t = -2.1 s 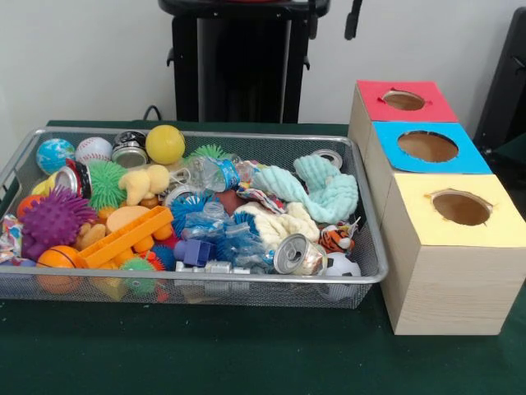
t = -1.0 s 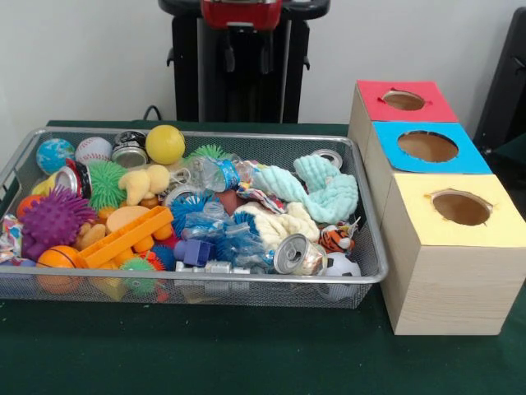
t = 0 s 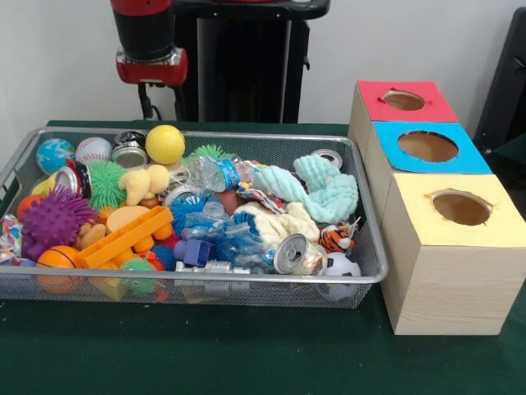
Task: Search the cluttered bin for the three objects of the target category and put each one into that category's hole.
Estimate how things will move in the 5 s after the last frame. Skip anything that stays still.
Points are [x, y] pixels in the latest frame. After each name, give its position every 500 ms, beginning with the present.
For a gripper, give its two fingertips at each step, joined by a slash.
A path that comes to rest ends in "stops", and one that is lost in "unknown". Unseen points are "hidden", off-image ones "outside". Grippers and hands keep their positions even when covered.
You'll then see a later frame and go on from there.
gripper: [172, 117]/[148, 116] [181, 145]/[158, 146] [156, 154]/[133, 154] [139, 159]/[116, 159] [142, 142]/[118, 142] [143, 119]/[118, 118] [156, 108]/[129, 108] [170, 115]/[142, 115] [172, 129]/[145, 130] [135, 153]/[108, 153] [123, 190]/[96, 189]

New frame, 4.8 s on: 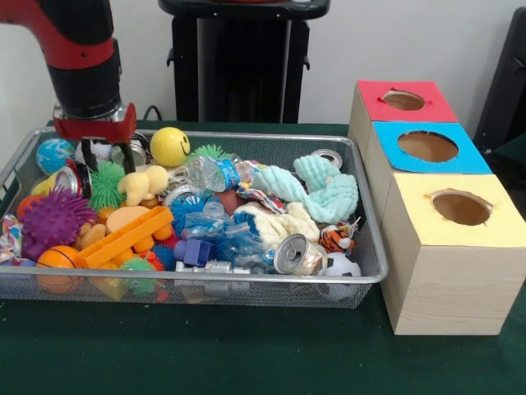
small yellow plush toy: [143, 184] [157, 186] [154, 188] [152, 188] [152, 188] [154, 190] [155, 194] [154, 193] [156, 192] [159, 195] [160, 196]
gripper: [122, 177]/[95, 176] [133, 193]/[105, 192] [140, 174]/[110, 173] [137, 151]/[105, 149] [152, 167]/[122, 166] [171, 179]/[143, 179] [152, 190]/[152, 190] [156, 195]/[145, 195] [166, 200]/[137, 200] [170, 210]/[149, 211] [160, 213]/[160, 213]

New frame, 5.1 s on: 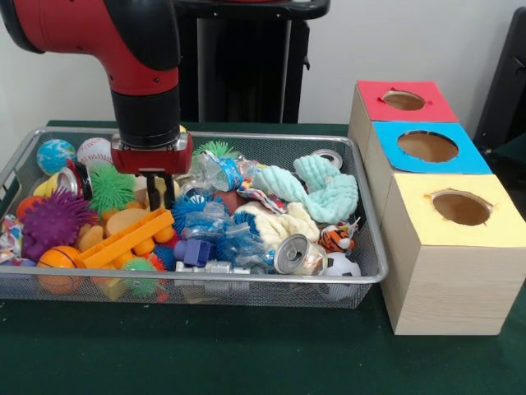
small yellow plush toy: [160, 196] [159, 195] [159, 197] [159, 203] [157, 209] [154, 191] [150, 161] [157, 145] [182, 127] [232, 108] [275, 95]
gripper: [160, 213]/[160, 213] [174, 213]/[146, 213] [175, 214]/[147, 214] [172, 226]/[147, 227] [158, 233]/[158, 233] [156, 216]/[156, 216] [148, 173]/[148, 173] [156, 161]/[156, 161] [181, 141]/[181, 141] [236, 123]/[236, 123] [278, 108]/[278, 108]

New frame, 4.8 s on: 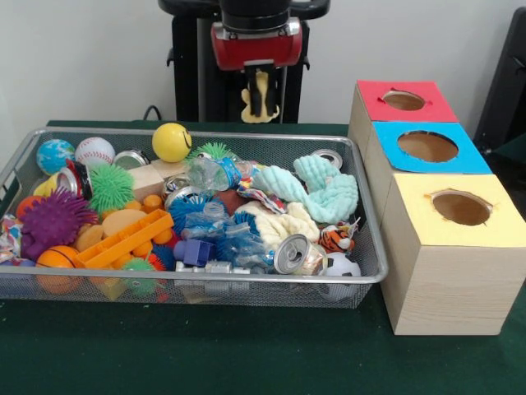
small yellow plush toy: [259, 100] [298, 88] [332, 72] [363, 52] [379, 50] [383, 63] [393, 75] [409, 78] [410, 85] [406, 89] [405, 92]
gripper: [261, 114]/[261, 114] [304, 102]/[304, 102] [335, 86]/[335, 86] [366, 65]/[366, 65] [380, 64]/[380, 64] [384, 76]/[384, 76] [393, 91]/[393, 91] [409, 88]/[409, 88] [431, 86]/[405, 87] [423, 87]/[397, 87] [421, 83]/[394, 83]

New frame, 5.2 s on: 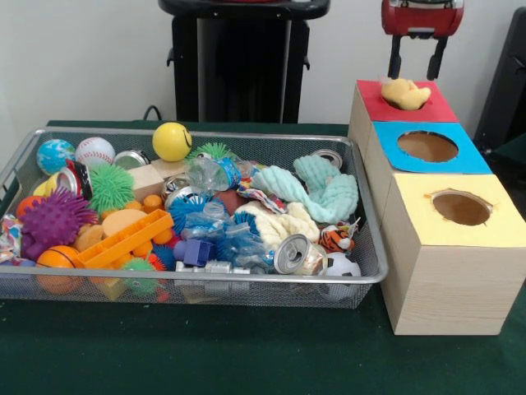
gripper: [421, 76]/[394, 76] [405, 62]/[376, 61] [380, 60]/[350, 59] [375, 66]/[345, 65] [377, 75]/[346, 74] [385, 79]/[355, 79] [414, 73]/[384, 73] [392, 73]/[392, 73] [383, 78]/[383, 78] [391, 87]/[391, 87] [389, 86]/[389, 86]

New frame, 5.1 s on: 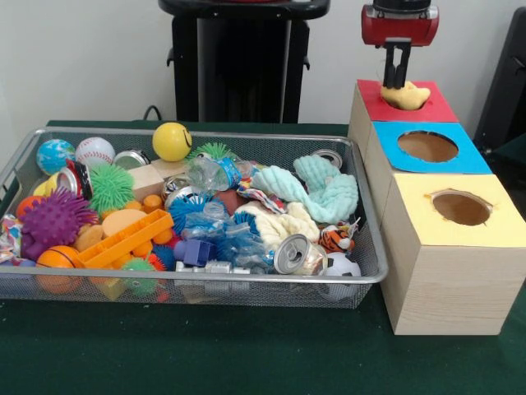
gripper: [389, 86]/[389, 86] [389, 86]/[389, 86] [392, 98]/[392, 98] [389, 110]/[389, 110] [390, 110]/[390, 110] [397, 110]/[397, 110] [412, 106]/[412, 106] [417, 94]/[417, 94] [420, 66]/[420, 66] [411, 67]/[411, 67] [388, 92]/[388, 92]

